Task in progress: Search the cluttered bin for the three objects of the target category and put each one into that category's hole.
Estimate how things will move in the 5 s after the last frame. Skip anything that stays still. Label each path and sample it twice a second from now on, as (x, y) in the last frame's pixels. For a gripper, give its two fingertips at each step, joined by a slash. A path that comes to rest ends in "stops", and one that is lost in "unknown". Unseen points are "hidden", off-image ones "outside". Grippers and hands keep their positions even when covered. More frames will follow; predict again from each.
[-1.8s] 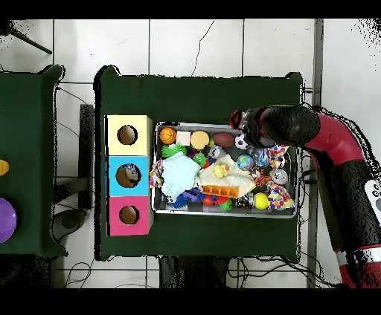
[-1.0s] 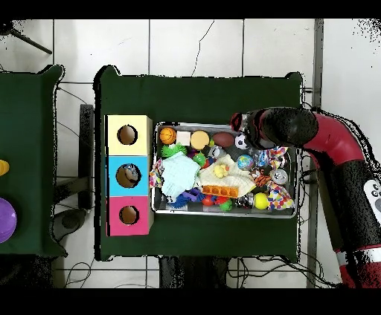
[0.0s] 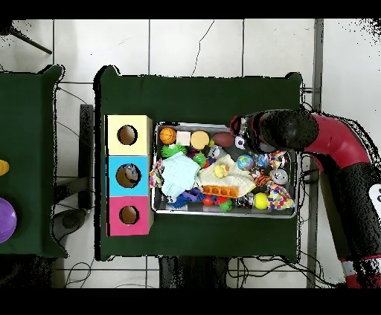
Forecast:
gripper: (234, 124)/(246, 126) (234, 125)/(246, 126) (238, 128)/(249, 130) (248, 128)/(258, 130) (253, 127)/(263, 128) (251, 131)/(261, 131) (253, 133)/(263, 133) (258, 134)/(268, 135) (258, 135)/(268, 136) (259, 136)/(269, 137) (263, 139)/(273, 140)

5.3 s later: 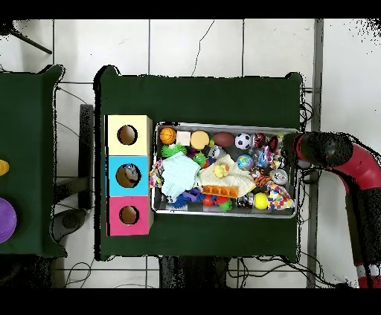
blue and clear plastic wrapper: (262, 157) (258, 159) (247, 159) (244, 160) (242, 160) (240, 159) (239, 158) (234, 155) (219, 149) (201, 161) (200, 164)
polka-dot cloth: (276, 155) (274, 155) (267, 157) (265, 157) (263, 157) (261, 157) (259, 156) (253, 153) (235, 150) (216, 157) (215, 156)
globe ball: (245, 162) (245, 162) (241, 163) (239, 162) (236, 162) (233, 161) (233, 161) (232, 160) (233, 160) hidden hidden
gripper: (266, 143)/(275, 144) (259, 153)/(269, 154) (247, 159)/(256, 159) (245, 158)/(255, 158) (245, 157)/(252, 157) (248, 156)/(249, 156) (249, 155)/(249, 155) (250, 148)/(250, 148) (228, 142)/(229, 142) (206, 156)/(206, 156) (204, 161)/(204, 161)

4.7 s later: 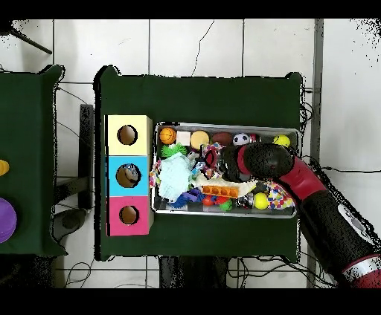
blue and clear plastic wrapper: (196, 163) (203, 164) (211, 165) (222, 162) (220, 157) (205, 146) (195, 140) stops
polka-dot cloth: (212, 158) (218, 154) (224, 151) (233, 148) (235, 148) (238, 147) (238, 149) (235, 149) stops
gripper: (202, 159)/(203, 159) (208, 162)/(208, 162) (216, 158)/(216, 158) (223, 152)/(223, 152) (226, 149)/(226, 149) (235, 145)/(246, 146) (246, 140)/(257, 142) (243, 126)/(256, 129) (223, 112)/(236, 114) (198, 107)/(212, 109) (189, 115)/(202, 116)

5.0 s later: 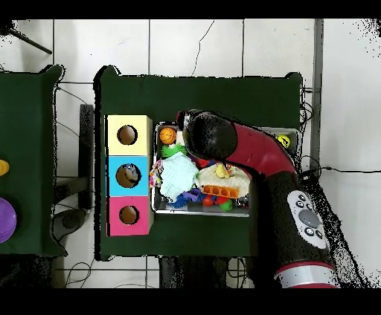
gripper: (189, 115)/(202, 116) (201, 120)/(214, 121) (209, 119)/(221, 120) (207, 117)/(219, 118) (207, 116)/(219, 118) (206, 120)/(217, 122) (202, 124)/(213, 127) (193, 129)/(204, 132) (188, 131)/(199, 133) (188, 137)/(199, 139) (186, 138)/(198, 139)

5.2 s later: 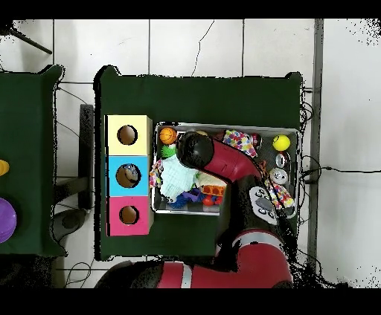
blue and clear plastic wrapper: hidden (195, 140) (198, 139) (199, 135) (198, 129) (182, 135) (150, 149) (139, 155) (136, 159) (134, 164) (132, 166)
gripper: (189, 138)/(198, 140) (197, 137)/(201, 138) (199, 139)/(202, 139) (201, 136)/(204, 137) (205, 130)/(206, 130) (186, 138)/(187, 138) (149, 150)/(150, 151) (138, 155)/(139, 155) (135, 152)/(135, 153) (133, 161)/(133, 161) (128, 165)/(129, 165)

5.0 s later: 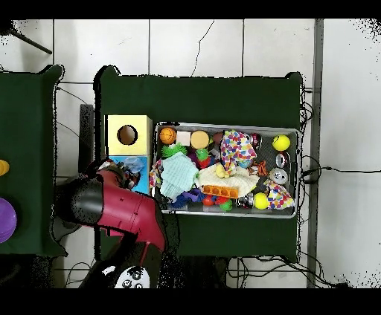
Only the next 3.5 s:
blue and clear plastic wrapper: (132, 166) (128, 170) (127, 174) (128, 175) (129, 175) (129, 175) hidden (129, 175)
gripper: (128, 165)/(129, 165) (122, 168)/(123, 169) (122, 172)/(122, 172) (123, 175)/(125, 177) (123, 176)/(131, 185) (128, 180)/(137, 189) (148, 170)/(156, 181) (164, 165)/(173, 176)

